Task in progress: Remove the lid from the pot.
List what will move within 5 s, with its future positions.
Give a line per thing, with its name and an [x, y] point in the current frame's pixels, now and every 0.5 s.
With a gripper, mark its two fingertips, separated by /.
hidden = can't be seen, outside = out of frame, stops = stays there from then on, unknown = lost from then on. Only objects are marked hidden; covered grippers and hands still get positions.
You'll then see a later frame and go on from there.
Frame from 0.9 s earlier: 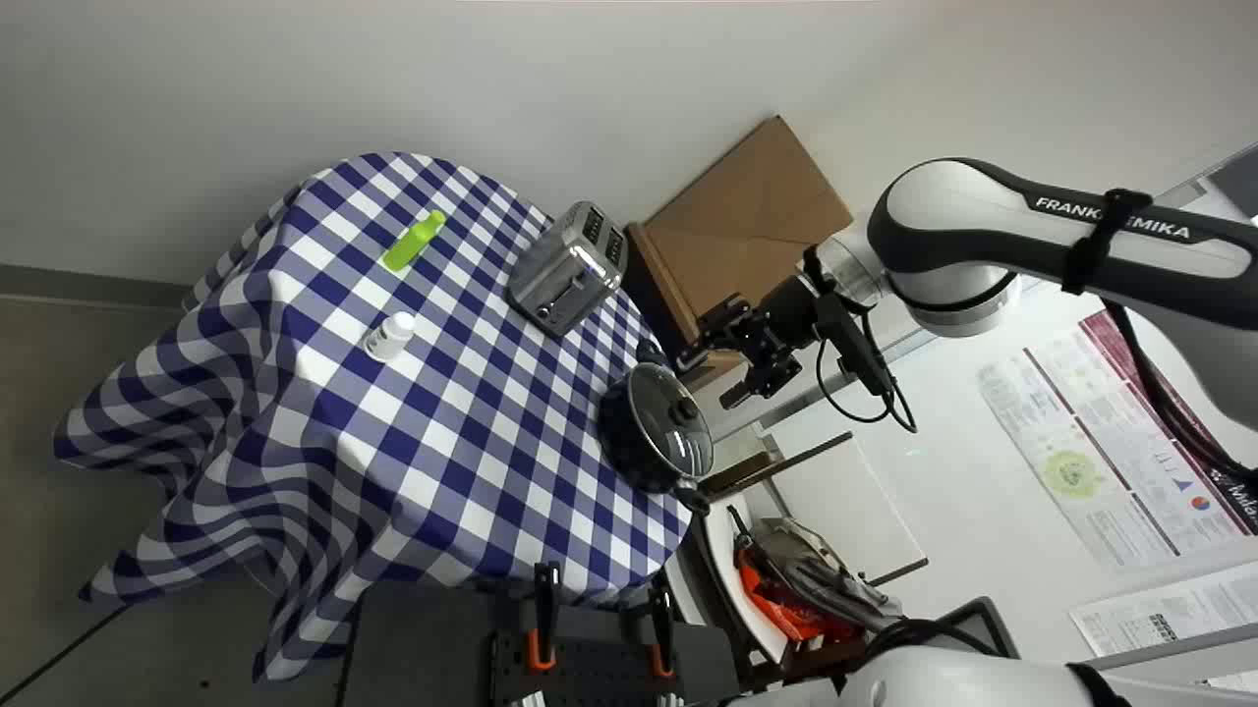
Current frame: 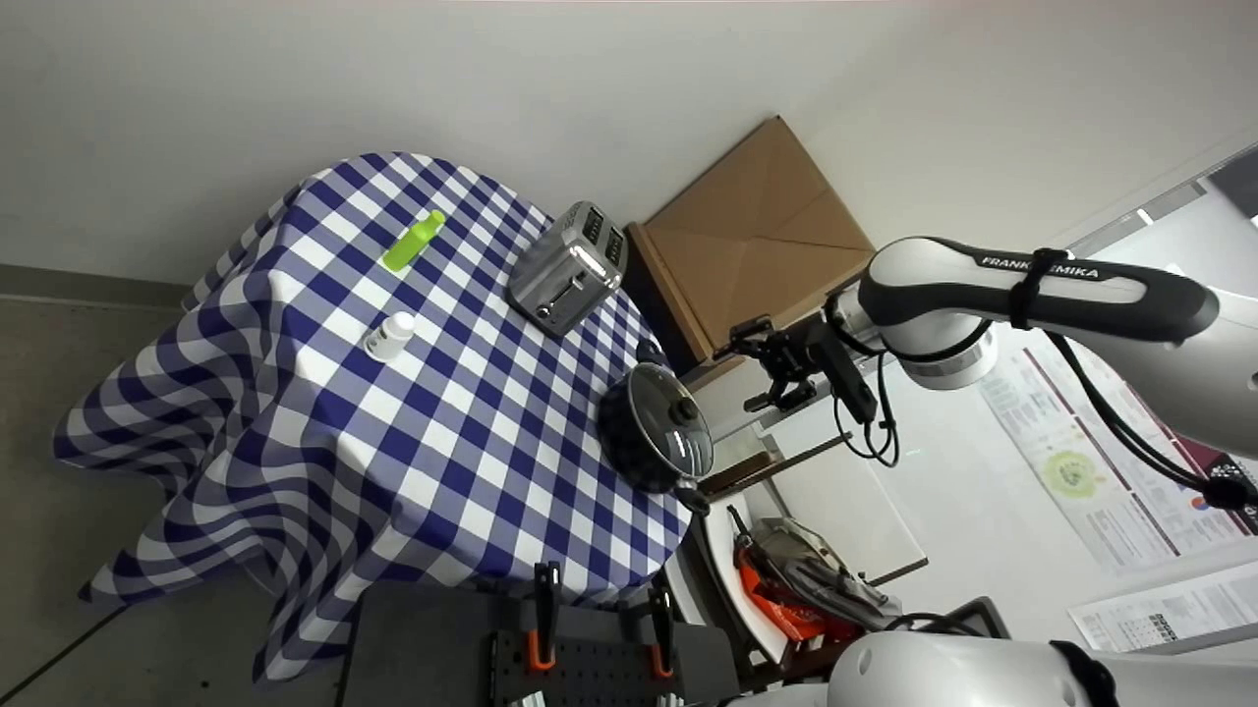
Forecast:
glass lid with black knob: [670, 420] [670, 420] [670, 420] [670, 420] [670, 420] [668, 417] [665, 413] [654, 382] [633, 346] [552, 368] [525, 377]
gripper: [745, 406]/[714, 365] [757, 451]/[730, 409] [750, 441]/[722, 402] [732, 421]/[703, 385] [708, 422]/[678, 389] [693, 416]/[675, 396] [691, 410]/[675, 393] [697, 380]/[680, 363] [663, 341]/[642, 325] [581, 355]/[558, 344] [556, 364]/[532, 353]

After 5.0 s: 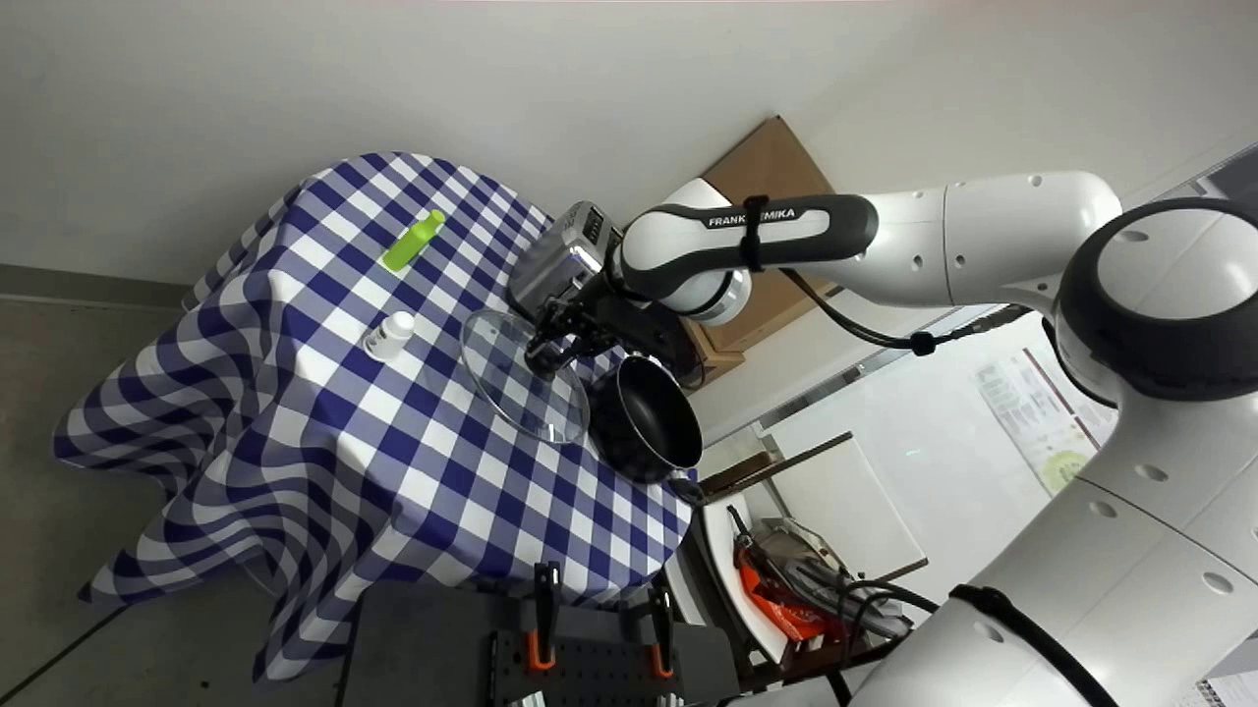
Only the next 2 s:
glass lid with black knob: [525, 377] [516, 407] [512, 414] [513, 422] [513, 424]
gripper: [556, 364]/[532, 353] [545, 394]/[521, 386] [542, 399]/[517, 391] [543, 412]/[518, 405] [554, 408]/[513, 393]

